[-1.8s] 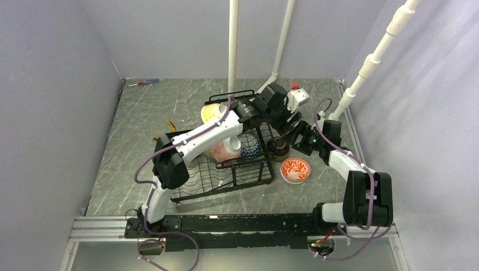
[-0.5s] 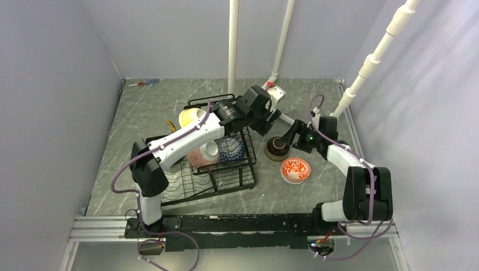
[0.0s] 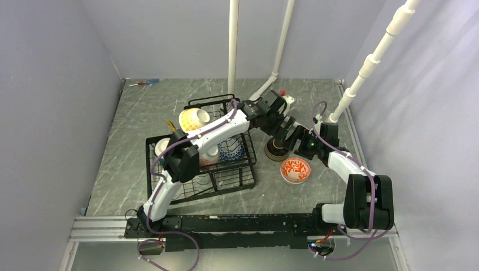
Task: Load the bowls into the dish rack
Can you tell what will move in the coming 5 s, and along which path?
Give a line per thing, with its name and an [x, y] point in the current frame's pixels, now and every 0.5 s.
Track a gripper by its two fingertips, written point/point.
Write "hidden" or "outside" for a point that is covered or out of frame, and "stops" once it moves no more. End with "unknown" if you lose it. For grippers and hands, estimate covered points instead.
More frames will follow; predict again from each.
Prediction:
dark brown bowl: [277, 149] [277, 149] [277, 149] [277, 149] [277, 149] [275, 152] [269, 164] [268, 177] [271, 181] stops
yellow checked bowl: [193, 120] [193, 120] [193, 119] [193, 118] [193, 118] [193, 119] [194, 120] [197, 123] [204, 129] stops
pink patterned bowl: [204, 153] [204, 153] [205, 152] [205, 151] [204, 151] [204, 151] hidden [204, 152] [209, 160] stops
blue and white patterned bowl: [231, 150] [231, 150] [231, 148] [231, 147] [231, 147] [231, 147] hidden [232, 152] [238, 158] stops
teal bowl with white base: [166, 150] [166, 150] [166, 150] hidden hidden hidden [166, 150] [168, 151] [174, 155] stops
robot's left gripper: [268, 129]/[284, 139] [270, 136]/[285, 142] [265, 132]/[279, 137] [264, 127]/[278, 137] [270, 101]/[287, 114] [250, 123]/[264, 139] [251, 145]/[260, 167] [258, 158]/[261, 183] [266, 169]/[267, 195] [274, 175]/[272, 201] [271, 201]/[270, 202]
robot's right gripper: [281, 145]/[295, 151] [282, 147]/[294, 155] [285, 147]/[296, 154] [283, 148]/[295, 154] [276, 131]/[290, 134] [271, 139]/[285, 139] [257, 154]/[268, 152] [258, 167]/[268, 166] stops

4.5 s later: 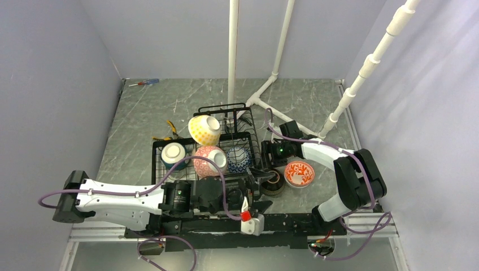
black wire dish rack: [207, 155] [207, 154] [205, 149] [201, 142] [197, 138] stops
yellow checked bowl: [204, 130] [204, 129] [202, 123] [197, 114] [192, 110] stops
pink patterned bowl: [210, 161] [210, 161] [207, 153] [203, 143] [198, 138] stops
blue and white patterned bowl: [238, 159] [238, 159] [236, 153] [231, 146] [226, 141] stops
teal bowl with white base: [174, 156] [174, 156] [173, 151] [170, 144] [165, 140] stops
robot's left gripper: [275, 176]/[273, 201] [269, 200]/[269, 202] [255, 179]/[255, 179] [248, 168]/[248, 168] [245, 163]/[245, 163] [259, 181]/[263, 195] [255, 196]/[266, 216] [253, 198]/[267, 214] [259, 185]/[275, 198] [265, 182]/[279, 194] [262, 178]/[276, 190]
robot's right gripper: [258, 168]/[268, 167] [258, 168]/[268, 167] [261, 167]/[272, 166] [263, 167]/[274, 165] [263, 167]/[274, 166] [262, 159]/[273, 157] [262, 167]/[273, 166] [264, 169]/[275, 168] [265, 170]/[272, 170] [265, 170]/[269, 170] [271, 166]/[277, 166]

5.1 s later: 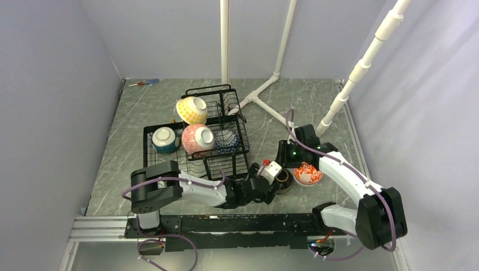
dark brown bowl: [281, 180] [280, 180] [280, 180] [278, 182] [273, 183] [271, 184] [271, 185] [271, 189] [272, 187] stops
orange and white patterned bowl: [308, 173] [312, 174] [316, 175] stops
robot's left gripper: [260, 177]/[275, 190] [259, 182]/[272, 196] [261, 183]/[273, 199] [263, 187]/[273, 203] [258, 182]/[271, 197] [256, 183]/[268, 195] [256, 184]/[268, 197] [247, 192]/[259, 207] [236, 200]/[250, 213] [231, 204]/[245, 214] [231, 206]/[243, 214]
robot's right gripper: [274, 166]/[281, 166] [278, 165]/[290, 168] [288, 165]/[299, 169] [275, 167]/[291, 173] [271, 169]/[283, 173] [269, 170]/[279, 173] [265, 174]/[270, 176] [261, 182]/[271, 184] [265, 177]/[279, 180] [264, 173]/[278, 175] [270, 170]/[286, 172]

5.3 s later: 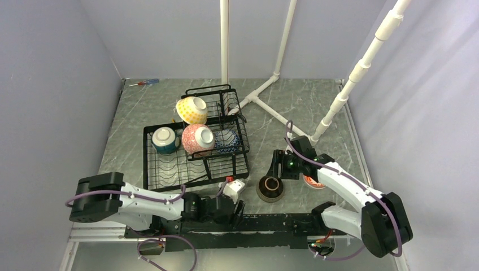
dark brown bowl: [270, 189] [265, 207] [263, 212] [263, 212] [262, 212] [259, 211] [254, 205] [251, 200] [248, 195] stops
robot's left gripper: [231, 210]/[243, 219] [230, 208]/[243, 216] [234, 217]/[247, 221] [241, 216]/[254, 218] [248, 216]/[261, 213] [245, 216]/[259, 207] [239, 213]/[252, 205] [237, 204]/[249, 199] [235, 200]/[247, 197] [233, 195]/[245, 193] [231, 195]/[245, 190]
robot's right gripper: [267, 175]/[281, 177] [260, 194]/[271, 195] [261, 192]/[276, 194] [265, 200]/[279, 204] [265, 206]/[278, 210] [262, 205]/[274, 210] [258, 201]/[268, 207] [257, 197]/[265, 203] [255, 193]/[262, 197] [254, 190]/[261, 194] [253, 186]/[264, 190]

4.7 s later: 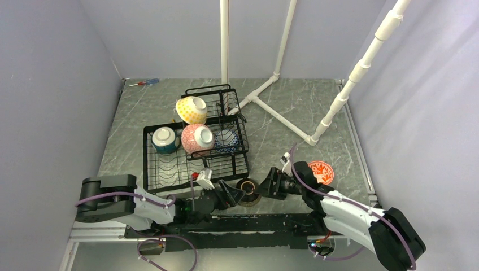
dark brown bowl: [248, 192] [247, 191] [246, 190] [243, 191] [244, 190] [246, 191] [247, 192] [248, 194] [249, 196] [245, 197] [240, 202]
robot's left gripper: [233, 192]/[245, 190] [231, 196]/[244, 191] [232, 194]/[244, 191] [229, 190]/[242, 188] [232, 185]/[244, 185] [236, 184]/[246, 185] [238, 188]/[246, 190] [244, 191]/[249, 193] [255, 198]/[255, 198] [254, 198]/[254, 198] [244, 212]/[244, 212]
robot's right gripper: [254, 190]/[262, 194] [252, 185]/[263, 189] [250, 183]/[258, 185] [249, 188]/[256, 190] [249, 193]/[256, 195] [250, 197]/[257, 198] [252, 197]/[258, 198] [256, 199]/[261, 199] [261, 195]/[267, 195] [260, 183]/[272, 182] [261, 176]/[275, 173]

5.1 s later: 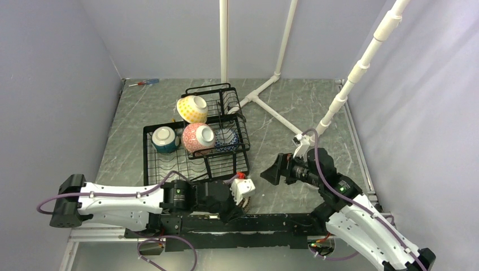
dark brown bowl: [239, 202] [247, 169] [255, 130] [238, 105] [231, 103] [235, 116] [236, 122] [233, 122] [223, 116] [217, 110] [215, 109]
pink patterned bowl: [198, 138] [198, 138] [198, 138] [198, 138] [198, 138] [198, 138] [198, 138] [198, 138] [196, 137] [203, 138] [212, 140]
robot's left gripper: [244, 213]/[244, 213] [264, 197]/[264, 198] [261, 145]/[261, 145] [232, 98]/[232, 98] [228, 106]/[228, 106] [233, 122]/[233, 122] [241, 125]/[241, 125] [238, 126]/[238, 126] [226, 121]/[232, 127] [209, 108]/[221, 125] [201, 101]/[216, 118]
robot's right gripper: [261, 174]/[276, 171] [265, 145]/[282, 138] [267, 117]/[286, 110] [270, 113]/[278, 97] [259, 123]/[261, 97] [248, 137]/[244, 107] [243, 134]/[238, 105] [236, 133]/[230, 109] [231, 135]/[225, 115] [226, 123]/[226, 122] [226, 127]/[224, 114]

